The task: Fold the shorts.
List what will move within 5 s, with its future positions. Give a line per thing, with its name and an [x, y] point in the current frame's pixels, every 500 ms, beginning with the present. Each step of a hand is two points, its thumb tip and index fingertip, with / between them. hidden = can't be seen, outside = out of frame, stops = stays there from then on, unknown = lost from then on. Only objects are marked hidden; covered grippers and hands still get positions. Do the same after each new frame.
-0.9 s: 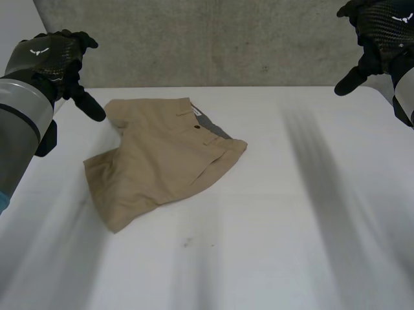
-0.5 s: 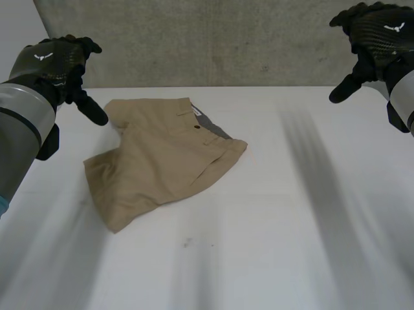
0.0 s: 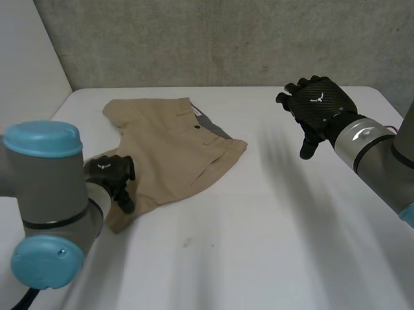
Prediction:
khaki shorts: [160, 155] [161, 155] [161, 155] [166, 163] [198, 184] [232, 204] [229, 125] [231, 96] [238, 144] [245, 192] [251, 180]
left gloved robot hand: [130, 210]/[133, 178] [127, 214]/[129, 181] [123, 181]/[124, 168] [133, 141]/[133, 129] [137, 172]/[138, 162] [144, 194]/[146, 187] [136, 121]/[137, 110] [132, 102]/[135, 90] [136, 167]/[142, 152] [139, 231]/[149, 215] [161, 164]/[168, 152]
right gloved robot hand: [304, 156]/[278, 100] [298, 172]/[272, 118] [286, 179]/[262, 126] [248, 189]/[235, 138] [282, 186]/[270, 159] [287, 211]/[274, 201] [287, 136]/[276, 122] [292, 116]/[282, 99] [305, 176]/[294, 162] [318, 236]/[306, 225] [323, 178]/[313, 163]

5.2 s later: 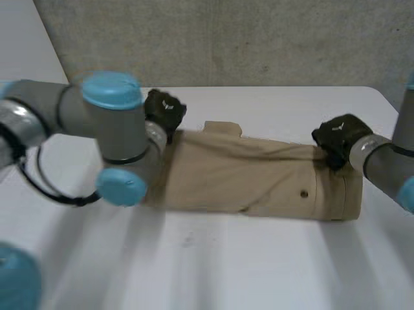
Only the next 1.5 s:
khaki shorts: [254, 174] [259, 158] [261, 159] [264, 161]
left gloved robot hand: [169, 137]/[176, 127] [201, 111]/[208, 98] [185, 139]/[194, 108] [169, 167]/[180, 118]
right gloved robot hand: [325, 154]/[316, 138] [322, 130]/[316, 113] [337, 150]/[332, 134] [353, 169]/[349, 155]

